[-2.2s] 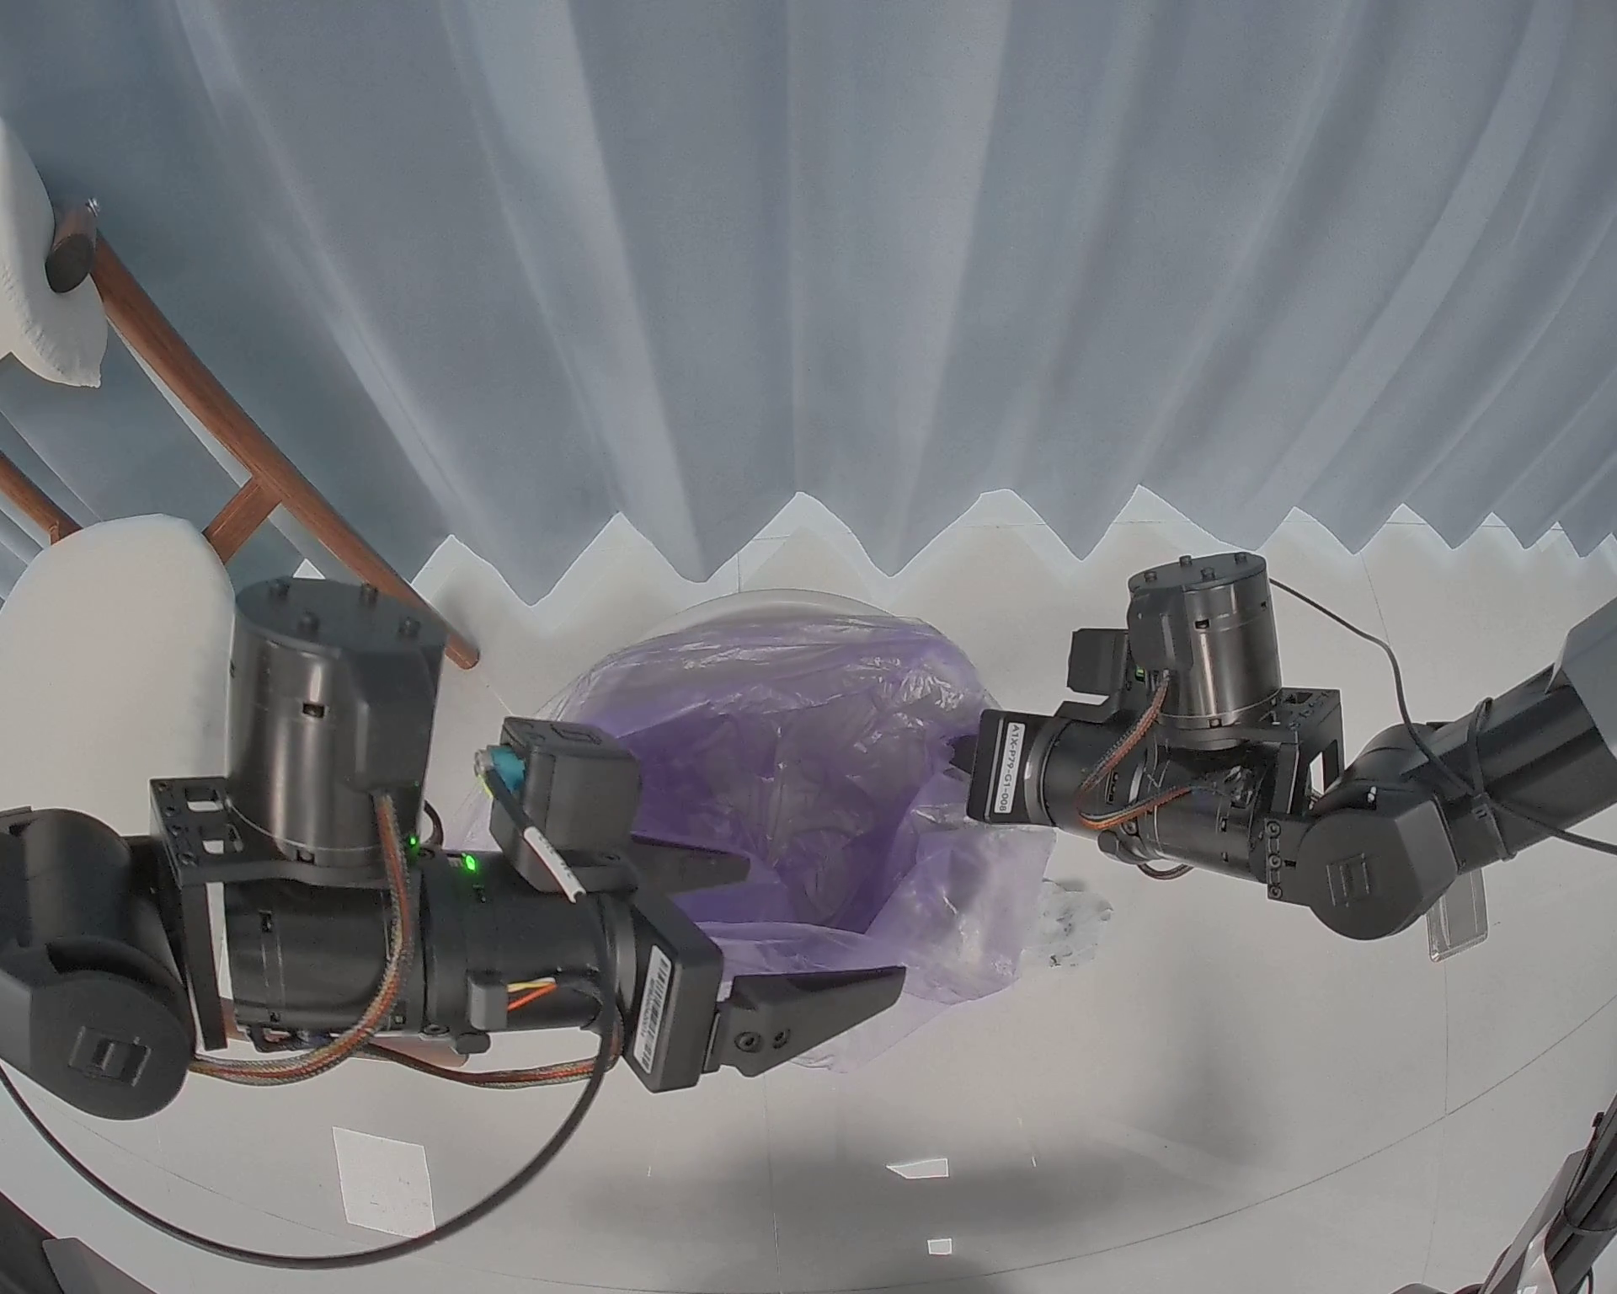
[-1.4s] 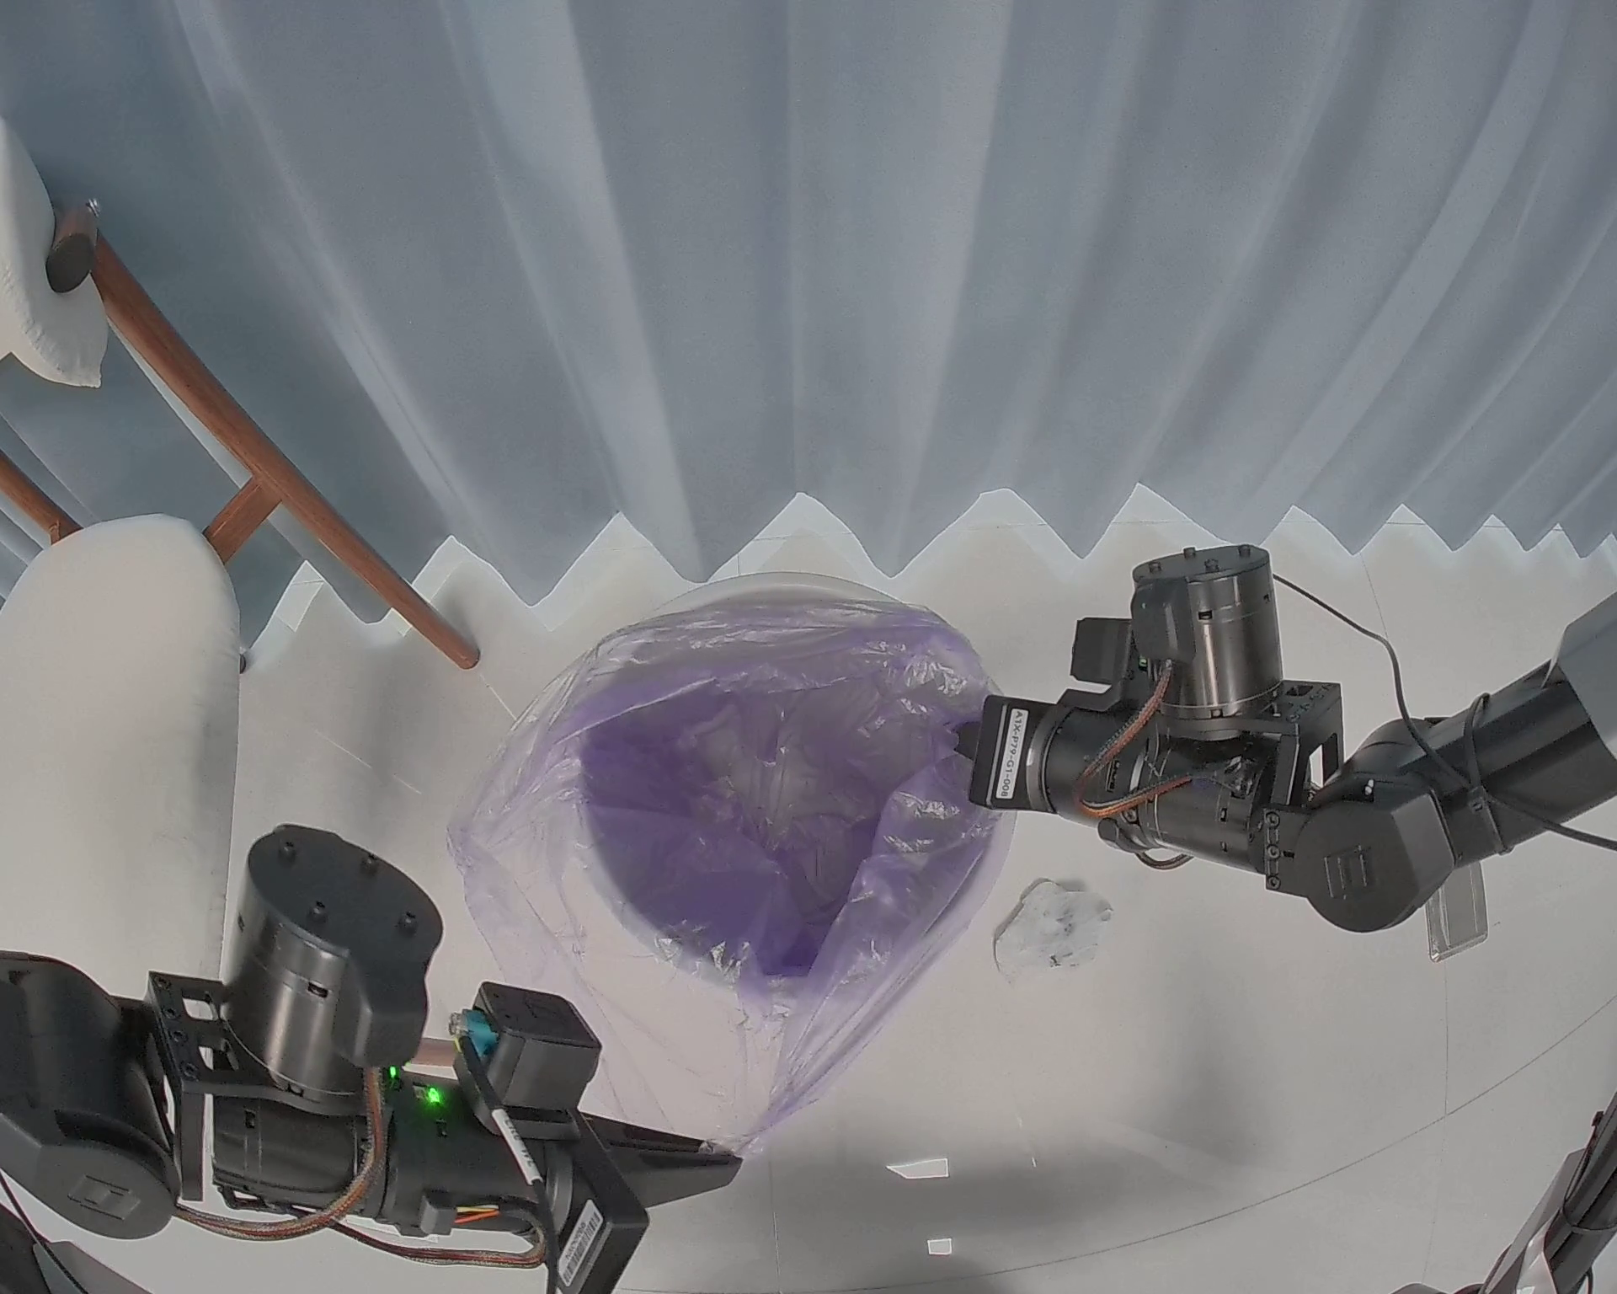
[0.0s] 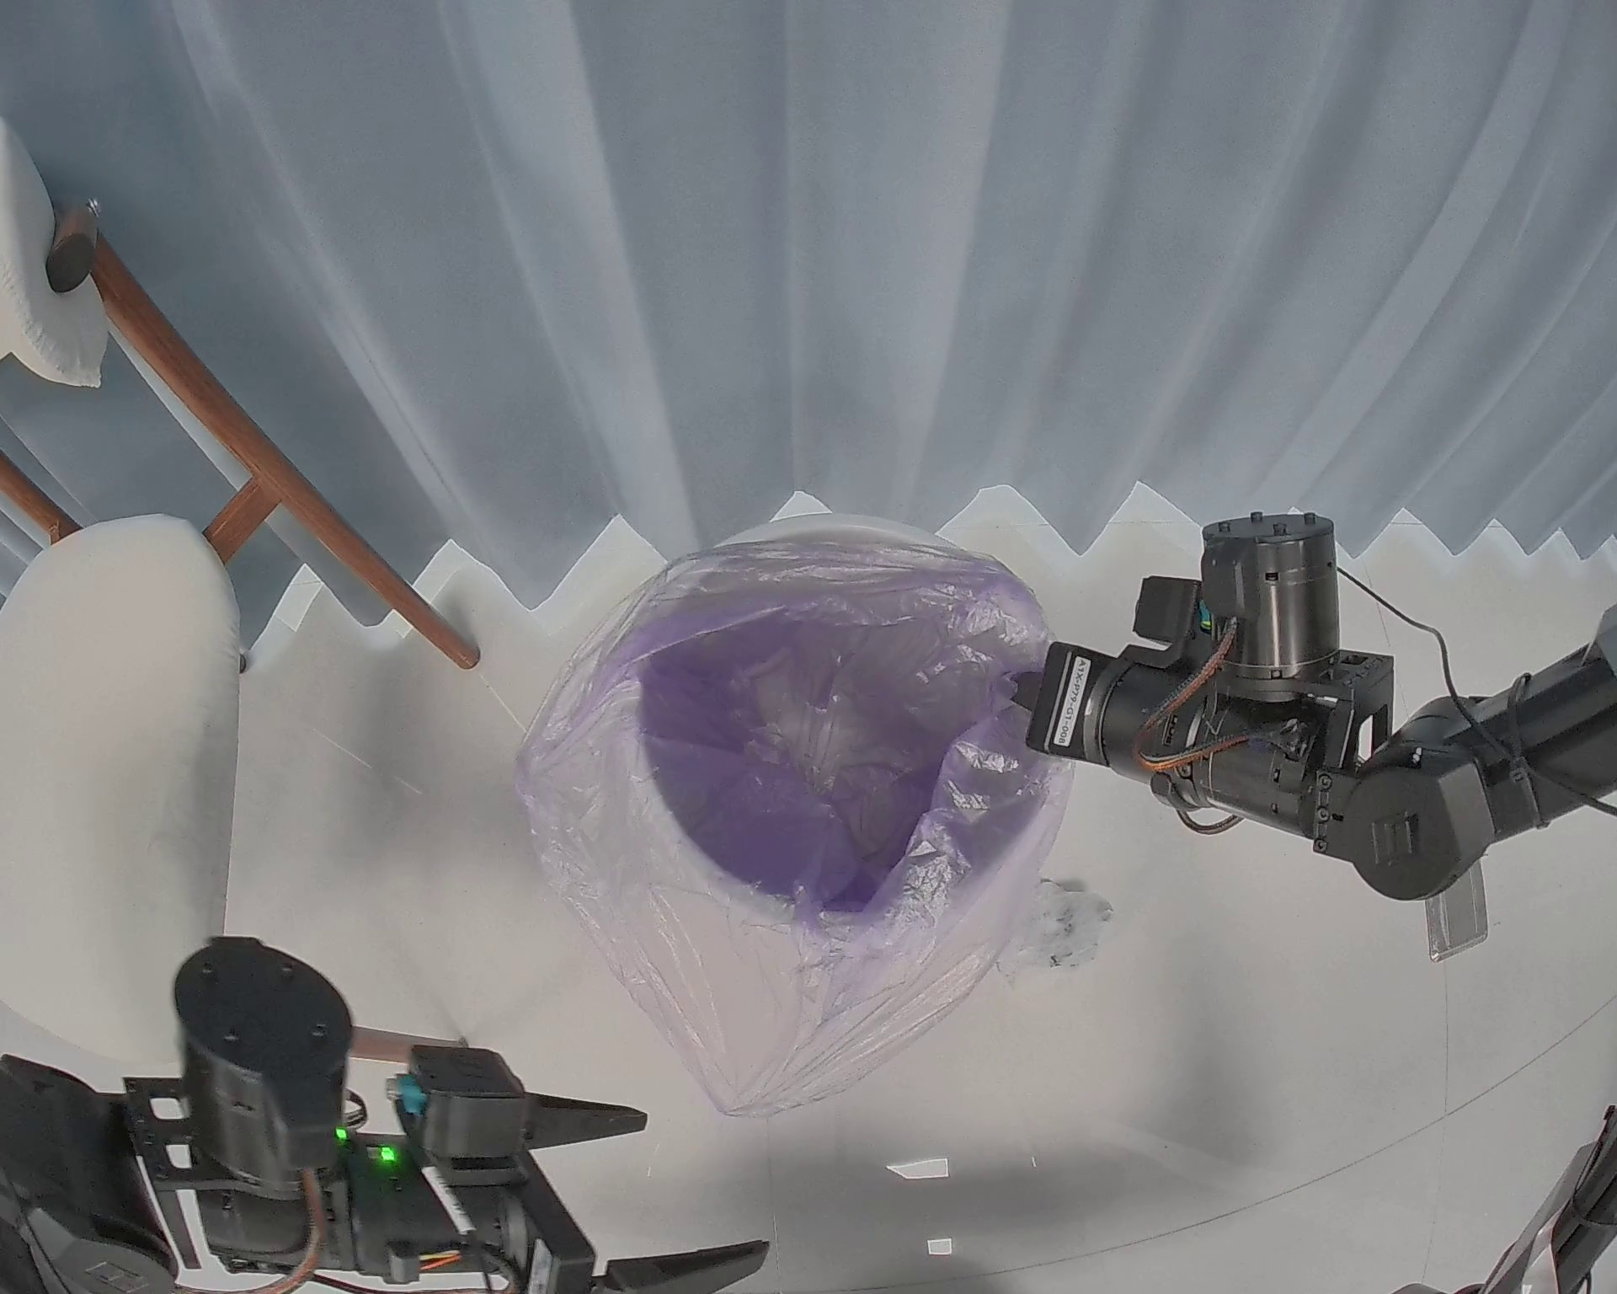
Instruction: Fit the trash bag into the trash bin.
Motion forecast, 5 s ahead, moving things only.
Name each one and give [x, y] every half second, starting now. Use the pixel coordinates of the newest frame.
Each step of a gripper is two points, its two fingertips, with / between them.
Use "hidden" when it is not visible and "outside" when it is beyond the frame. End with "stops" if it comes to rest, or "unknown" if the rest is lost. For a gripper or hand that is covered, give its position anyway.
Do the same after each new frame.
purple trash bag: [796, 796] [786, 829] [776, 840] [773, 855] [771, 869] [770, 870] [771, 867] [771, 867] [769, 875] [759, 917] [765, 968]
white round trash bin: [831, 725] [814, 766] [810, 785] [801, 804] [796, 815] [793, 819] [793, 819] [793, 819] [790, 828] [771, 873] [765, 934]
robot's left gripper: [645, 1124]/[760, 1250] [482, 980]/[590, 1054] [354, 868]/[444, 886] [308, 840]/[400, 850] [315, 840]/[409, 852] [366, 845]/[464, 880] [386, 850]/[486, 896] [387, 842]/[486, 887] [391, 817]/[491, 855] [394, 818]/[495, 854] [439, 764]/[552, 795]
robot's right gripper: [1006, 689]/[1022, 693] [967, 721]/[982, 722] [949, 756]/[963, 757] [933, 761]/[947, 761] [919, 787]/[943, 787] [884, 759]/[987, 764] [905, 839]/[1023, 840] [824, 941]/[948, 990] [842, 889]/[950, 956] [880, 908]/[893, 915] [904, 937]/[921, 936]

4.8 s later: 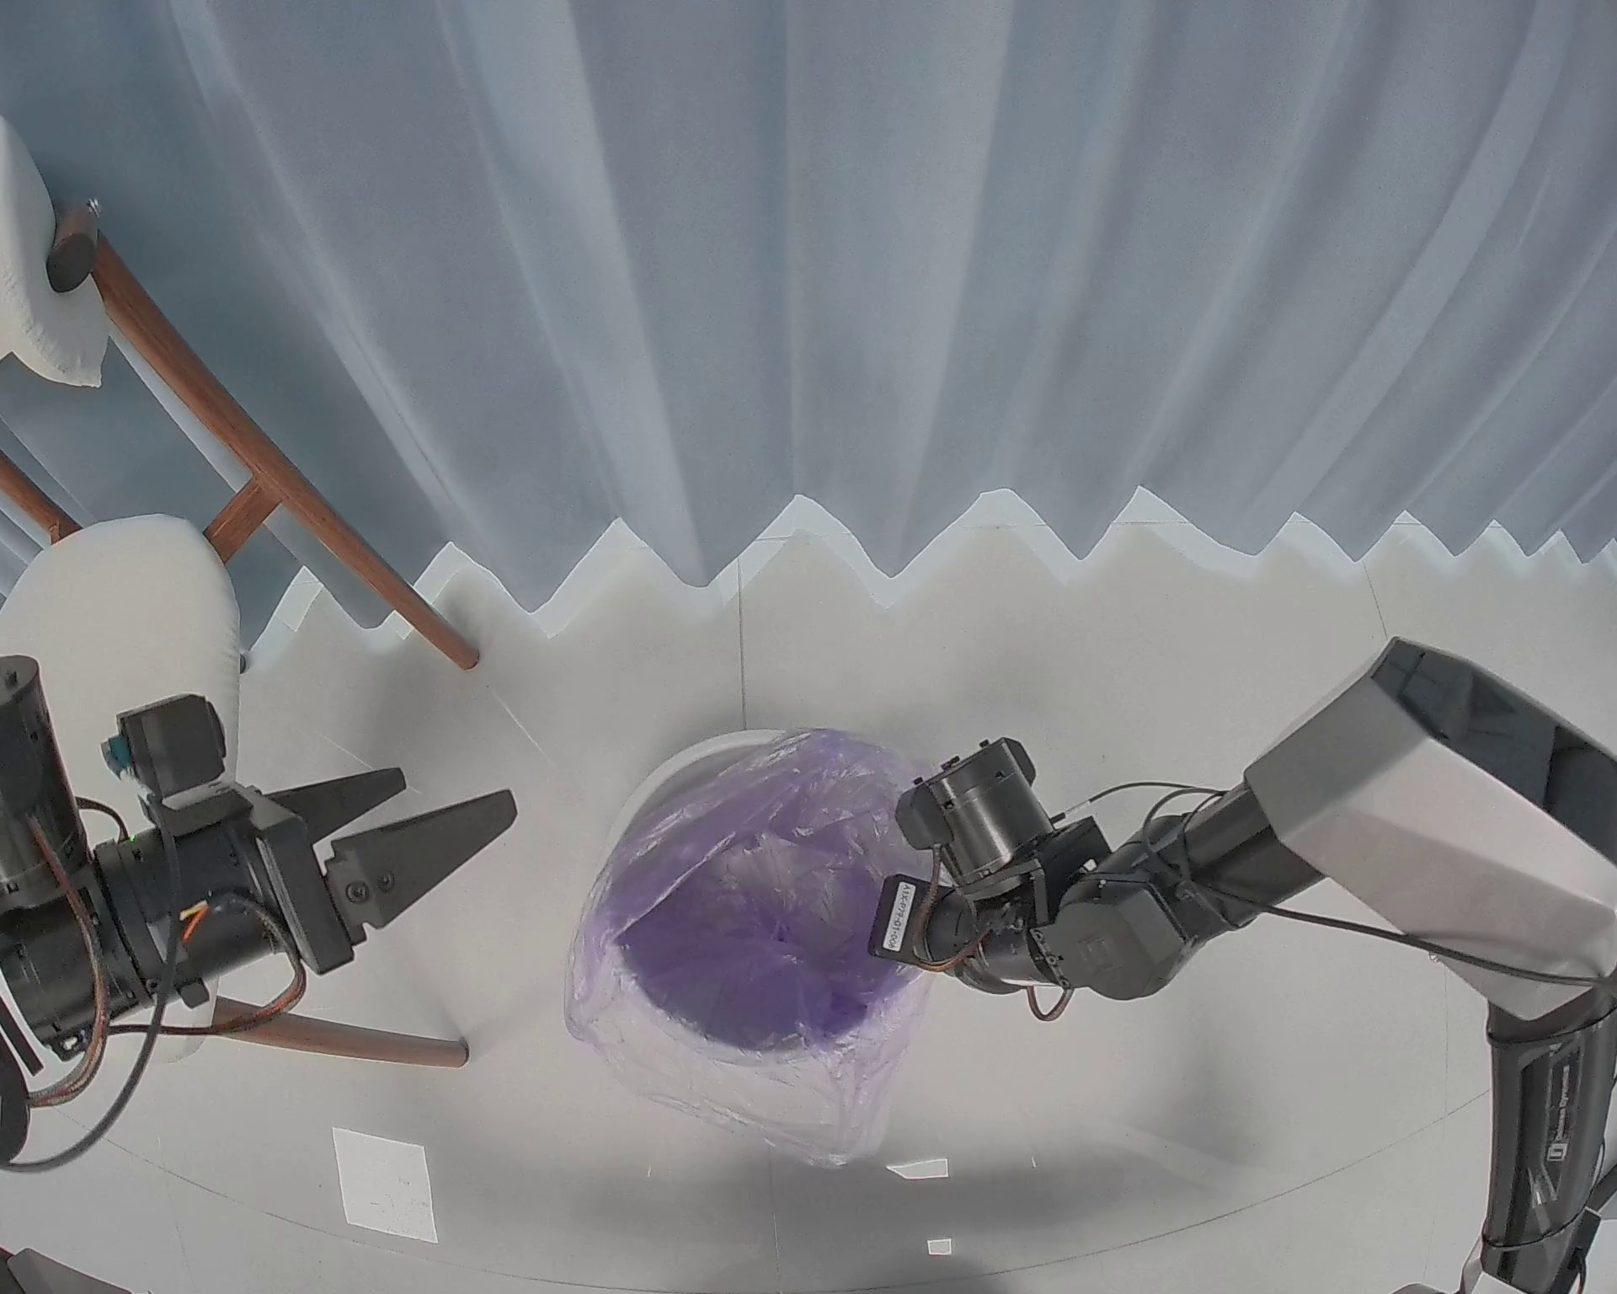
purple trash bag: [753, 943] [783, 1006] [791, 1006] [779, 993] [771, 993] [768, 973] [753, 973] [757, 963] [761, 953] [765, 943] [772, 922]
white round trash bin: [760, 900] [771, 986] [776, 986] [760, 977] [755, 973] [768, 976] [771, 978] [777, 961] [782, 944] [788, 928] [798, 904]
robot's left gripper: [401, 778]/[504, 804] [534, 840]/[658, 931] [604, 900]/[729, 993] [604, 910]/[731, 998] [653, 931]/[659, 935] [612, 853]/[618, 855] [522, 804]/[528, 805] [518, 827]/[524, 829] [457, 787]/[565, 813] [439, 874]/[570, 930] [423, 941]/[550, 999]
robot's right gripper: [900, 935]/[916, 939] [919, 956]/[935, 951] [918, 945]/[934, 939] [907, 930]/[923, 925] [905, 928]/[921, 923] [916, 934]/[933, 929] [927, 938]/[944, 933] [920, 900]/[936, 896] [933, 903]/[950, 900] [953, 897]/[969, 894] [946, 870]/[962, 869]

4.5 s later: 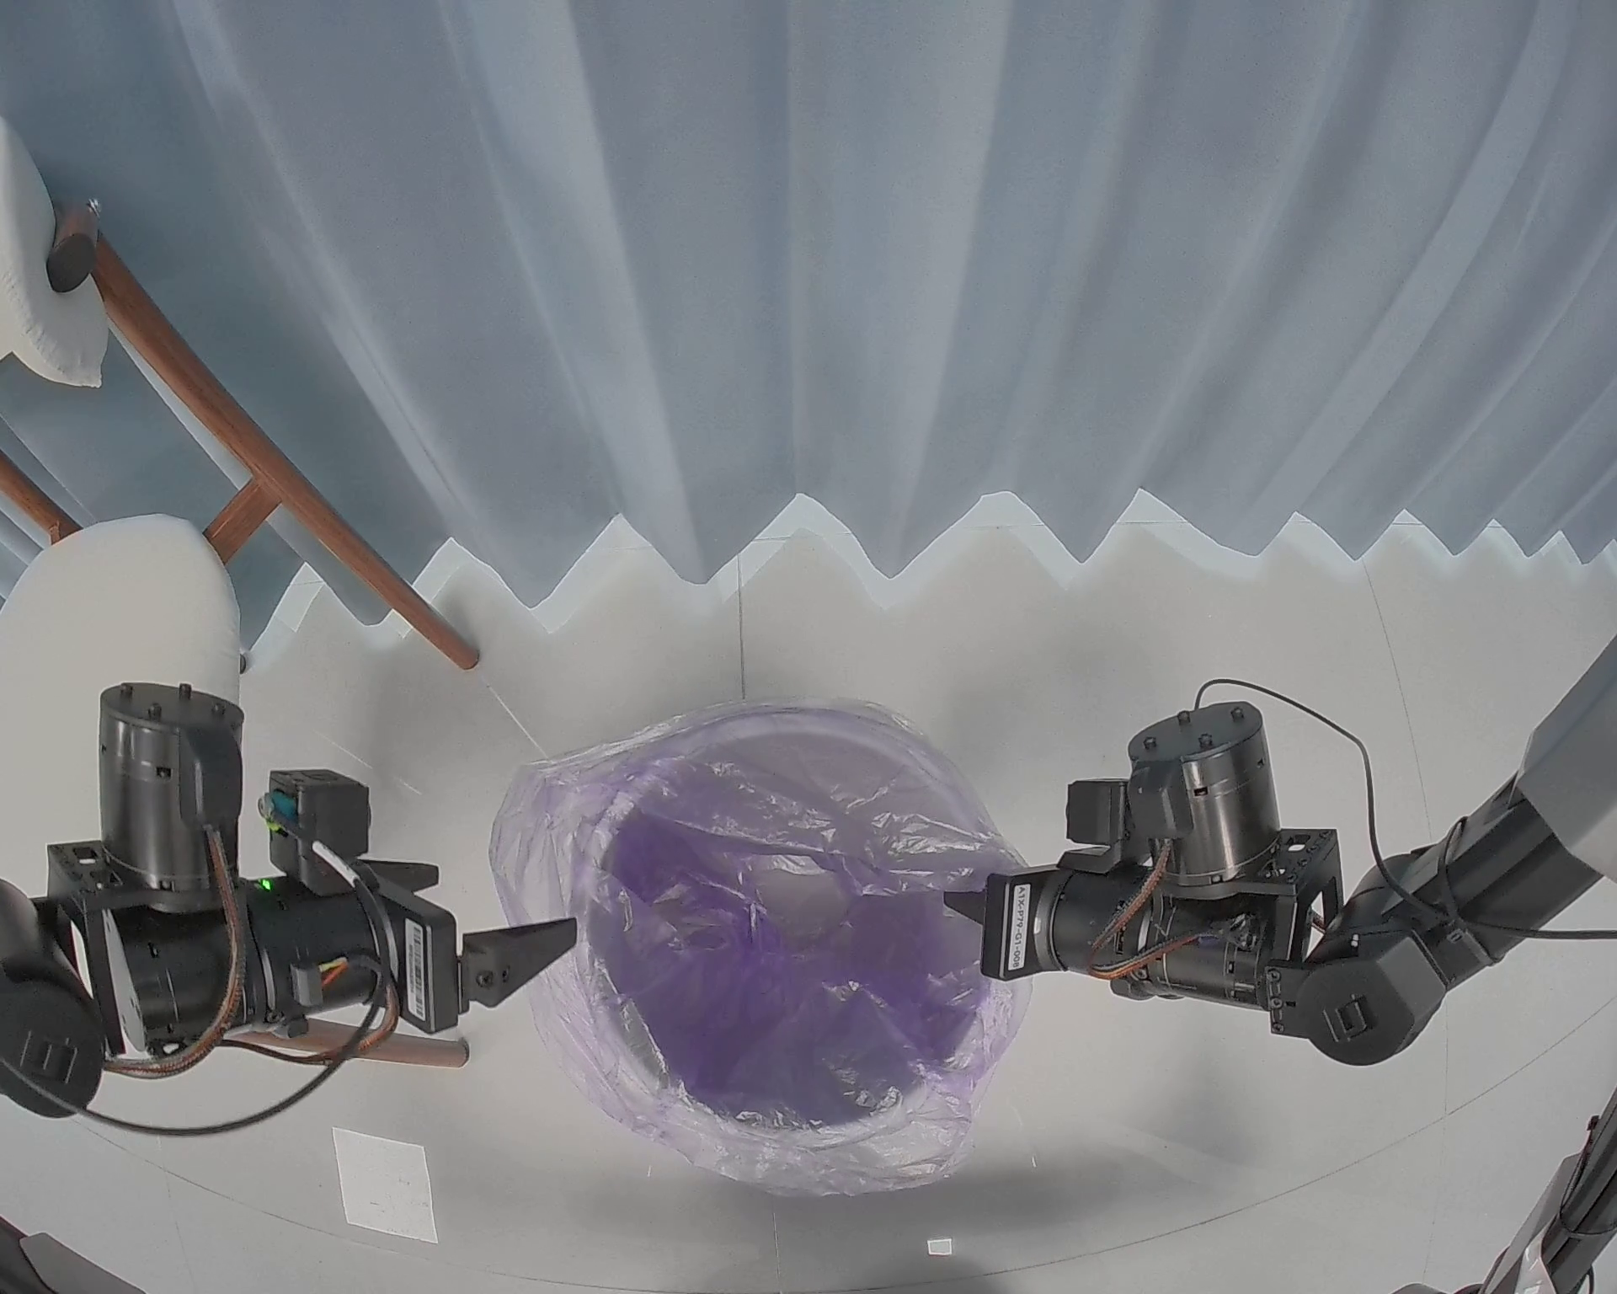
purple trash bag: [765, 943] [772, 922] [779, 902] [784, 905] [783, 921] [788, 907] [795, 890] [798, 877] [814, 845] [829, 814] [793, 845]
white round trash bin: [788, 928] [798, 904] [808, 881] [816, 878] [816, 894] [818, 881] [821, 863] [821, 852] [839, 819] [857, 786] [812, 824]
robot's left gripper: [439, 874]/[570, 930] [423, 941]/[550, 999] [397, 939]/[520, 983] [475, 954]/[592, 1006] [511, 946]/[621, 1020] [496, 952]/[612, 1009] [467, 949]/[581, 1001] [442, 944]/[554, 988] [462, 878]/[573, 906] [447, 951]/[559, 993] [395, 801]/[500, 820]
robot's right gripper: [953, 897]/[969, 894] [946, 870]/[962, 869] [959, 836]/[975, 835] [990, 860]/[1005, 860] [980, 874]/[996, 873] [982, 862]/[998, 862] [990, 845]/[1006, 846] [987, 841]/[1003, 842] [990, 829]/[1006, 831] [1013, 784]/[1028, 787] [948, 809]/[963, 810]

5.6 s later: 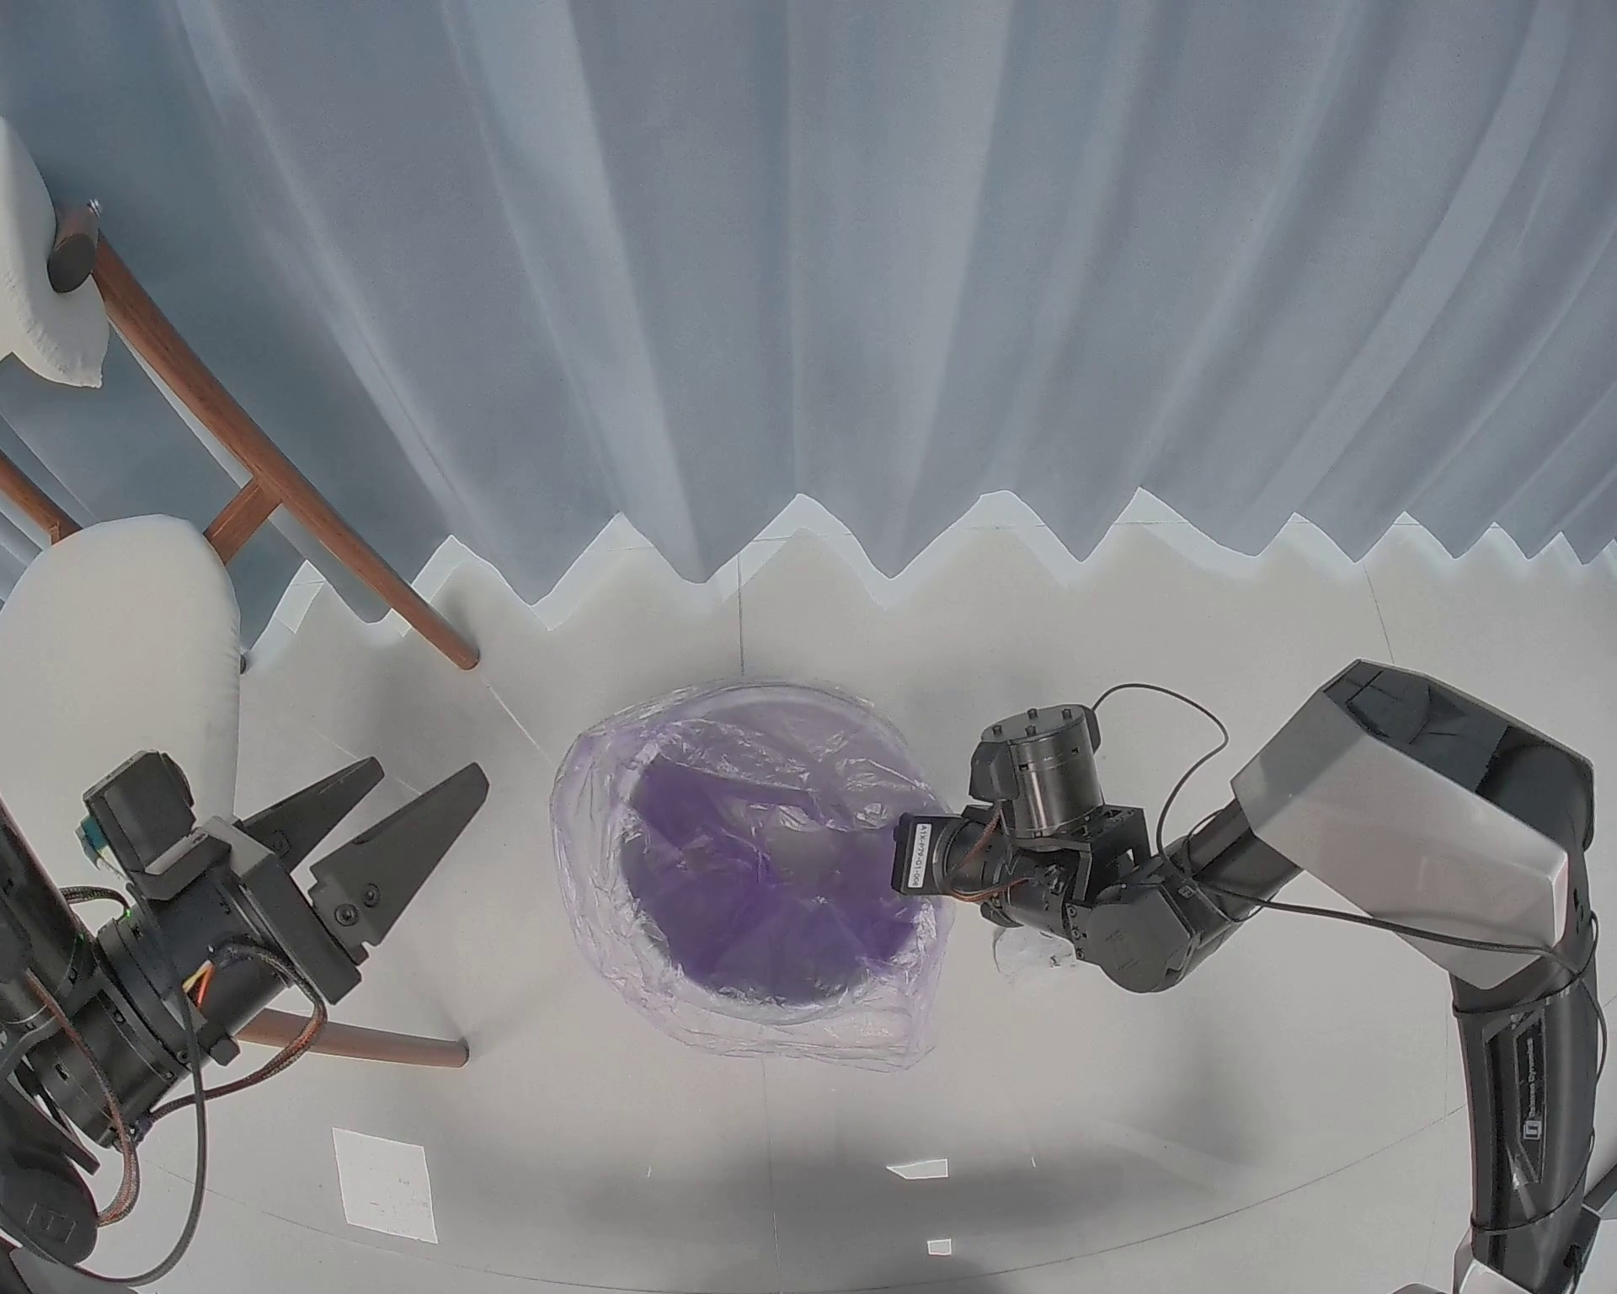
purple trash bag: [753, 872] [725, 869] [730, 852] [735, 743] [735, 720] stops
white round trash bin: [771, 849] [740, 842] [740, 821] [745, 710] [745, 687] stops
crumpled white paper: [1051, 930] [1051, 930] [1048, 912] [1043, 829] [1041, 816] [1051, 791] [1061, 766] [1071, 741] [1133, 804] [1080, 800] [884, 703]
robot's left gripper: [375, 766]/[473, 781] [372, 765]/[470, 779] [380, 744]/[458, 727] [380, 743]/[459, 725] [360, 729]/[447, 724] [327, 739]/[413, 732] [295, 739]/[380, 730] [259, 726]/[348, 722] [241, 721]/[328, 719] [222, 717]/[308, 712] [204, 729]/[289, 717]
robot's right gripper: [902, 836]/[917, 837] [850, 837]/[965, 841] [1049, 845]/[1157, 862] [1050, 767]/[1147, 778] [1061, 773]/[1147, 780] [1020, 791]/[1105, 804] [1058, 804]/[1067, 806] [1093, 706]/[1103, 709] [1161, 773]/[1172, 773] [1086, 801]/[1096, 796] [871, 699]/[883, 693]

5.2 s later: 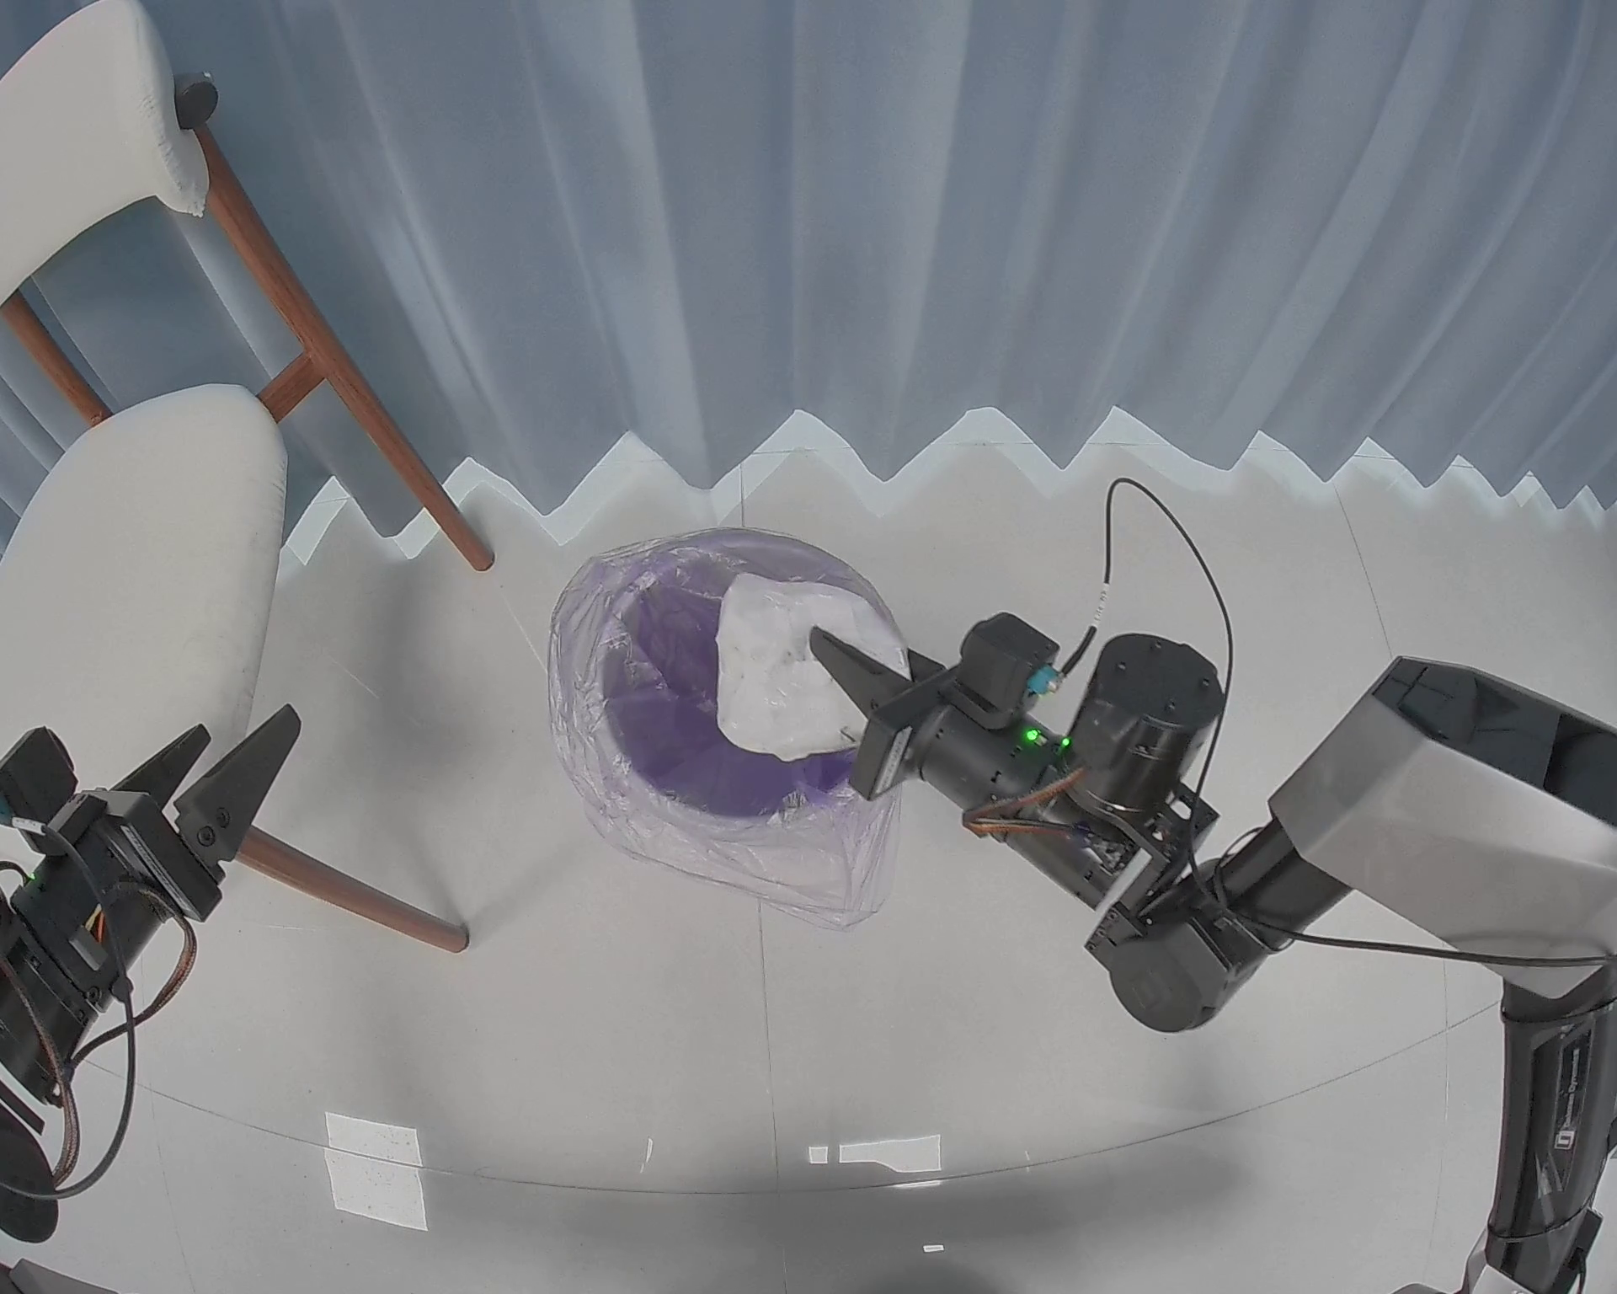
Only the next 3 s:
crumpled white paper: [806, 665] [748, 647] [750, 686] [760, 708] stops
robot's left gripper: [203, 731]/[288, 719] [208, 738]/[295, 727] [206, 747]/[293, 735] [189, 738]/[273, 728] [159, 808]/[241, 820] [124, 1001]/[223, 1052] [75, 1067]/[206, 1149]
robot's right gripper: [819, 639]/[831, 634] [752, 616]/[764, 611] [705, 612]/[821, 572] [874, 452]/[999, 436] [1287, 516]/[1380, 506] [1545, 886]/[1615, 833] [1521, 1078]/[1607, 1019]

